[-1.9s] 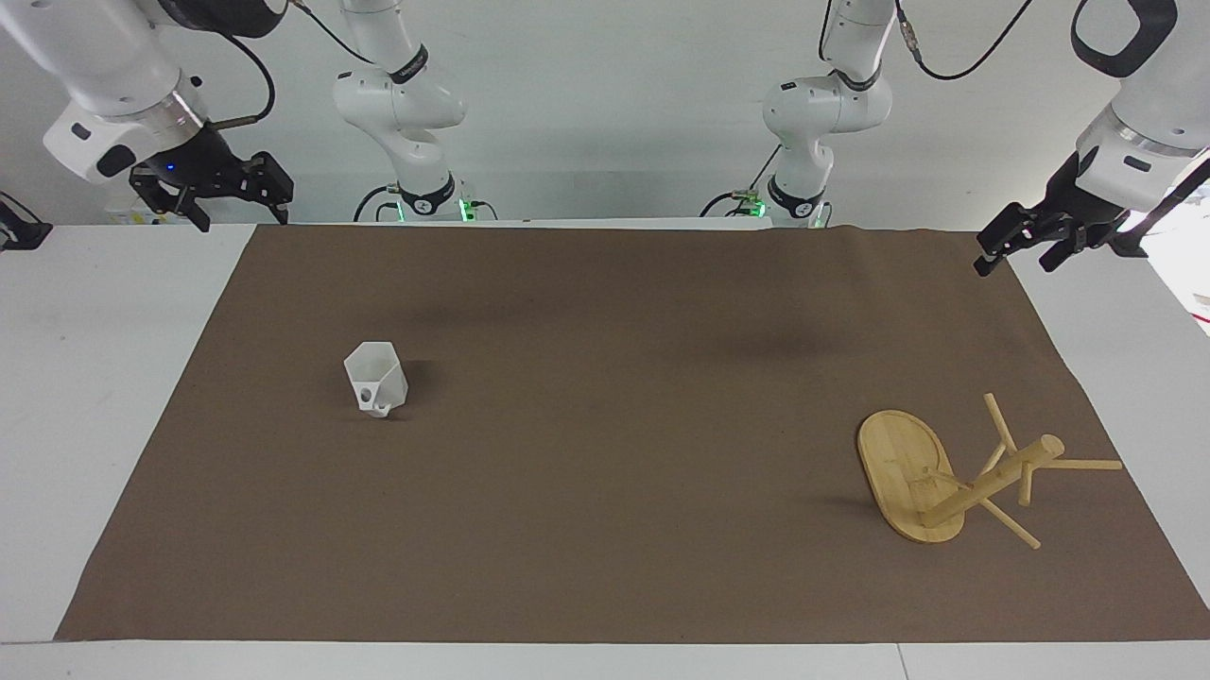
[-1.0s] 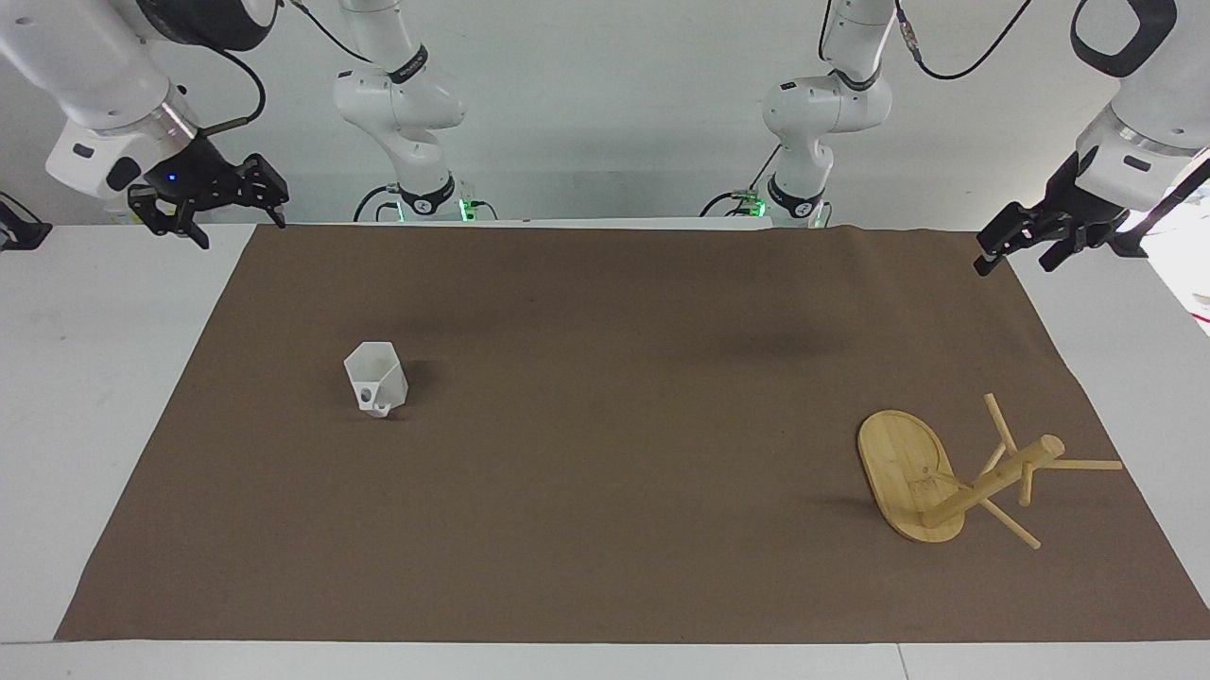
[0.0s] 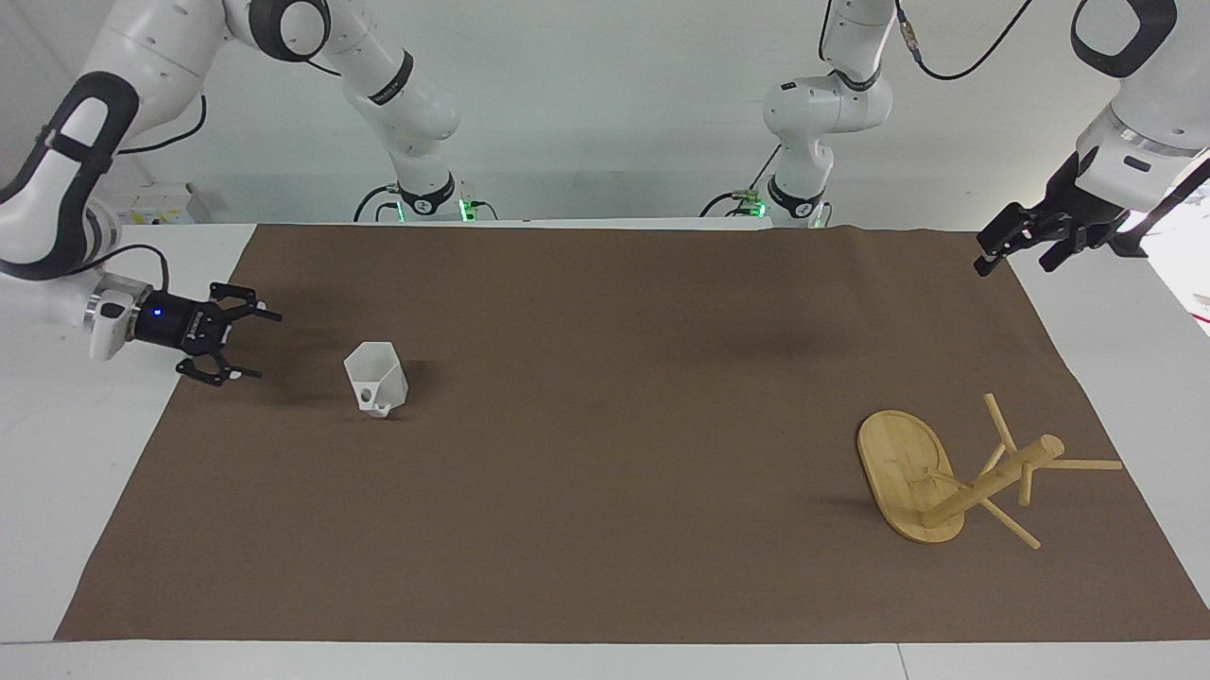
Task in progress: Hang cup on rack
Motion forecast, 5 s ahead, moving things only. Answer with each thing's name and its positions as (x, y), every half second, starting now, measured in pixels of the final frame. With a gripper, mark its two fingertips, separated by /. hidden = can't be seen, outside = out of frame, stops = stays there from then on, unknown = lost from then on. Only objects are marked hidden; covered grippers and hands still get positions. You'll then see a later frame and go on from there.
white faceted cup: (376, 378) (376, 378) (376, 378) (378, 378) (380, 376) (380, 374) (382, 372) (386, 371) (480, 376) (636, 372) (662, 372)
robot's left gripper: (985, 269)/(1046, 263) (985, 269)/(1046, 263) (985, 269)/(1046, 263) (984, 269)/(1046, 263) (984, 269)/(1045, 263) (984, 269)/(1045, 263) (983, 269)/(1045, 263) (984, 269)/(1045, 264) (967, 283)/(1027, 275) (710, 302)/(762, 284) (672, 353)/(720, 329)
robot's right gripper: (265, 374)/(284, 322) (333, 399)/(344, 355) (362, 397)/(369, 355) (373, 399)/(379, 357) (380, 399)/(386, 357) (390, 395)/(394, 354) (396, 395)/(401, 355) (403, 391)/(407, 358) (498, 402)/(499, 362) (651, 399)/(653, 358) (670, 399)/(673, 359)

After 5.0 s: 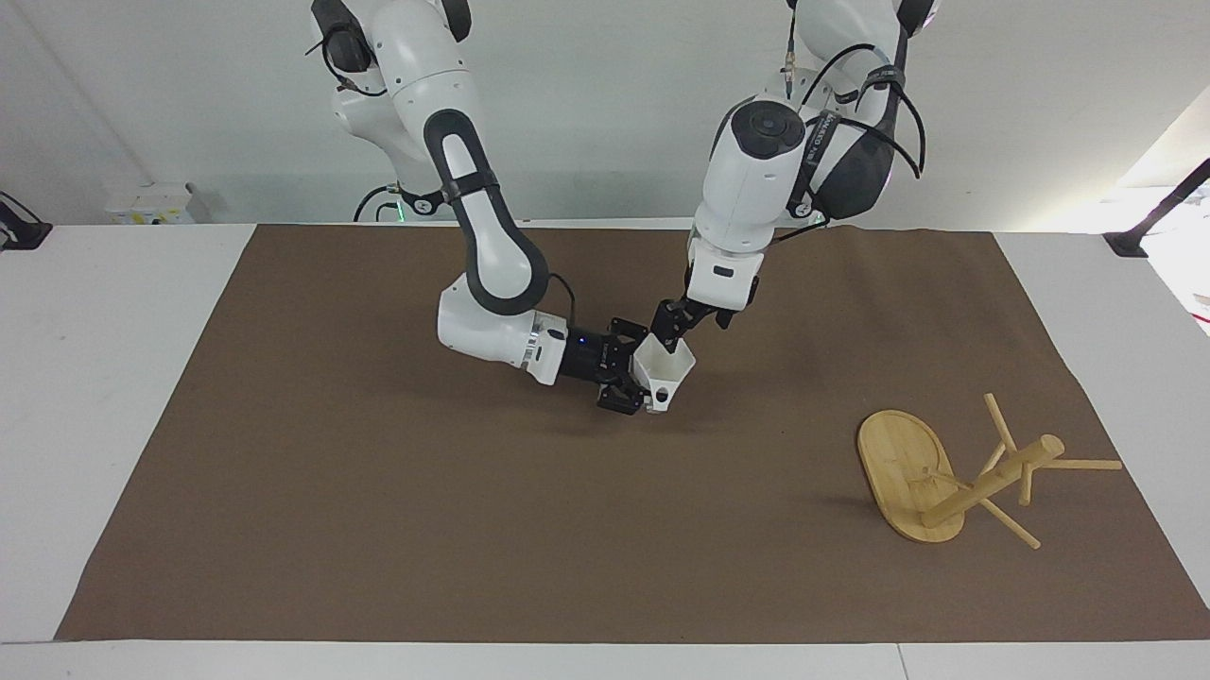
white faceted cup: (662, 372) (664, 373) (667, 376) (717, 418) (818, 458) (877, 454) (890, 462) (912, 474) (929, 490) stops
robot's left gripper: (672, 350)/(720, 327) (673, 360)/(698, 348) (685, 365)/(688, 364) (731, 402)/(733, 400) (830, 443)/(831, 442) (872, 441)/(872, 440) (884, 448)/(884, 447) (903, 456)/(903, 455) (924, 461)/(919, 442) (917, 382)/(918, 348) (958, 285)/(999, 260)
robot's right gripper: (669, 398)/(673, 358) (672, 399)/(677, 359) (673, 401)/(678, 361) (643, 404)/(653, 354) (480, 411)/(484, 363) (341, 387)/(345, 339) (249, 315)/(279, 264) (196, 251)/(262, 214) (224, 224)/(298, 211) (226, 213)/(298, 213) (240, 215)/(309, 214)

